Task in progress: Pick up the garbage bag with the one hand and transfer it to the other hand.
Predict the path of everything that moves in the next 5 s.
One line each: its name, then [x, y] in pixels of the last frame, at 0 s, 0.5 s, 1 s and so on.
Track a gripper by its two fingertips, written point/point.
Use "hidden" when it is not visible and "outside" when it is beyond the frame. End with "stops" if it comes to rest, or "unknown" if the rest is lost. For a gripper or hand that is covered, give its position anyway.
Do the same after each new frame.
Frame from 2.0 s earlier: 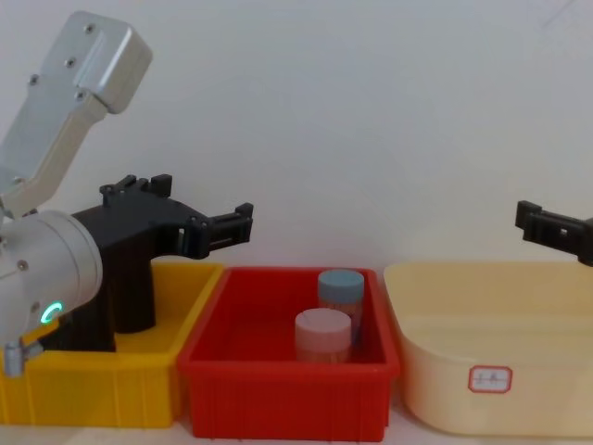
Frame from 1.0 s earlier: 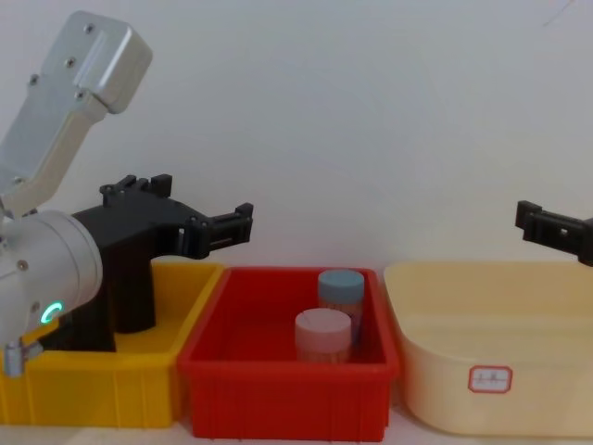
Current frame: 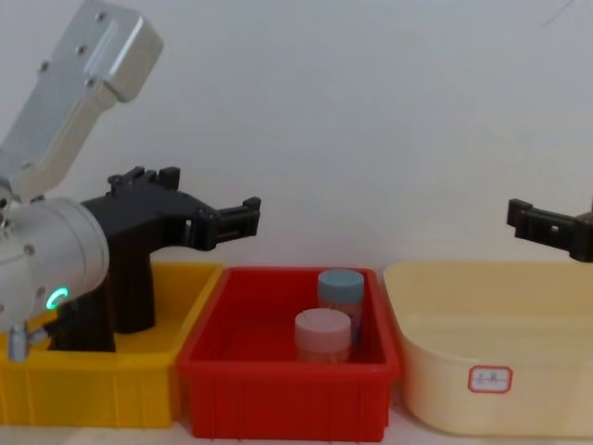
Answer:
robot's left gripper: [182, 172]/[258, 205] [169, 115]/[250, 152] [49, 124]/[133, 161] outside/[44, 240] outside/[52, 266] [14, 252]/[85, 264] [47, 261]/[115, 271] [76, 261]/[142, 270] [87, 261]/[152, 270] stops
robot's right gripper: [510, 206]/[591, 193] [458, 161]/[530, 150] [398, 134]/[465, 131] [346, 170]/[409, 171] [327, 198]/[389, 199] [327, 212]/[388, 213] [331, 217]/[390, 219] [335, 219]/[393, 222] [330, 231]/[387, 234] [293, 269]/[352, 267] [278, 290]/[336, 277]

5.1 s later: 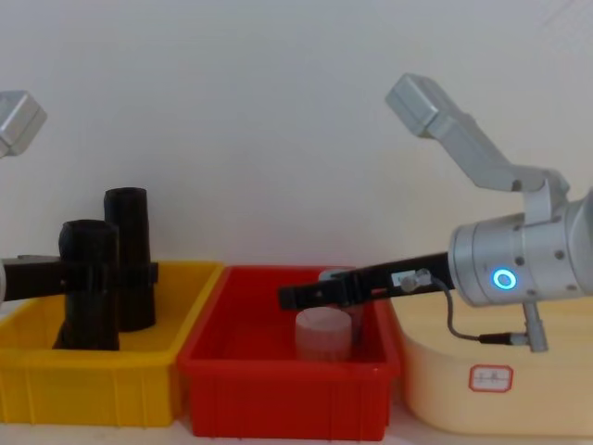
black garbage bag roll: [90, 309] [90, 309] [90, 309] [91, 309] [93, 309] [95, 309] [95, 309] [96, 307] [102, 281] [127, 172] [165, 81]
pink-lidded toothpick jar: [323, 353] [323, 353] [323, 353] [323, 353] [322, 353] [321, 353] [321, 353] [321, 352] [330, 330] [368, 239] [417, 162]
robot's left gripper: [91, 260]/[156, 269] [91, 260]/[157, 269] [91, 260]/[157, 269] [91, 260]/[157, 269] [91, 260]/[157, 269] [99, 261]/[150, 268] [107, 262]/[141, 267] [109, 262]/[139, 267] [111, 246]/[141, 250] [122, 127]/[152, 129] [166, 24]/[194, 20]
robot's right gripper: [276, 295]/[333, 279] [279, 318]/[334, 295] [284, 328]/[337, 305] [282, 340]/[336, 314] [286, 342]/[328, 320] [289, 341]/[324, 323] [289, 341]/[324, 323] [289, 341]/[324, 323] [291, 329]/[326, 311] [312, 233]/[348, 218] [385, 131]/[424, 118]

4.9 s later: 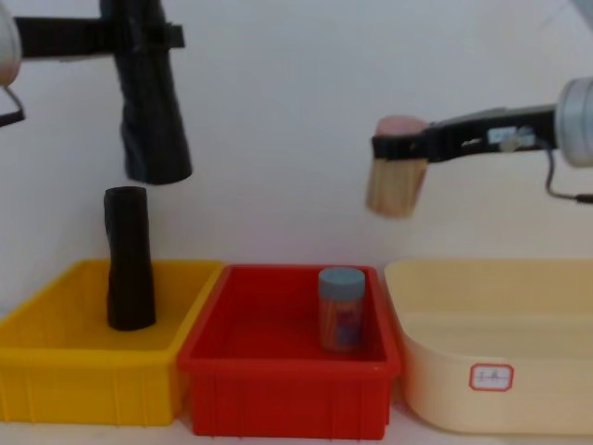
black garbage bag roll: [146, 85] [237, 66] [327, 72] [396, 107] [426, 137] [431, 149] [432, 154] [433, 157] [430, 158] [425, 158] [422, 158]
pink-lidded toothpick jar: [398, 167] [490, 142] [566, 175] [591, 264] [591, 329] stops
robot's left gripper: [152, 37]/[180, 34] [236, 10]/[262, 4] [331, 22]/[355, 14] [412, 65]/[434, 55] [439, 95]/[460, 86] [445, 108]/[467, 100] [446, 113]/[467, 104] stops
robot's right gripper: [371, 144]/[409, 131] [456, 104]/[499, 90] [547, 142]/outside [585, 218]/outside [569, 246]/outside [565, 252]/outside [544, 245]/outside [493, 223]/[548, 202] [420, 190]/[466, 170] [380, 175]/[423, 157] [378, 186]/[422, 169]

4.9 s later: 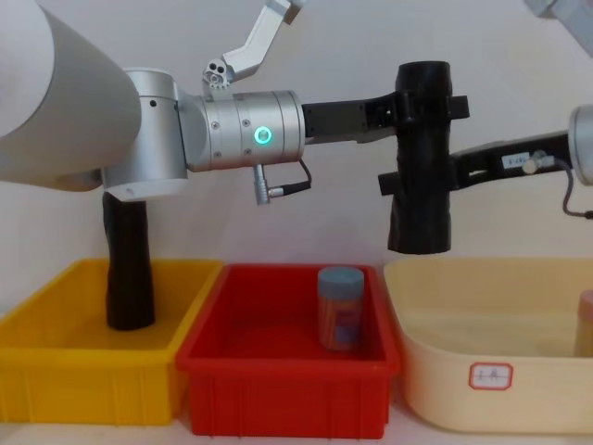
black garbage bag roll: [422, 158] [426, 159] [428, 159] [429, 159] [431, 159] [432, 158] [432, 159] [454, 159] [499, 172] [524, 206] [515, 237]
robot's left gripper: [446, 115]/[468, 106] [445, 115]/[467, 106] [445, 115]/[467, 106] [445, 115]/[467, 106] [445, 115]/[467, 106] [445, 115]/[467, 106] [442, 116]/[473, 104] [433, 119]/[481, 101] stops
robot's right gripper: [377, 181]/[421, 163] [386, 208]/[431, 192] [392, 218]/[436, 204] [393, 221]/[438, 207] [398, 221]/[432, 210] [403, 220]/[428, 212] [403, 220]/[428, 212] [416, 217]/[442, 212] [472, 214]/[498, 219] [507, 210]/[532, 216] [497, 193]/[532, 194]

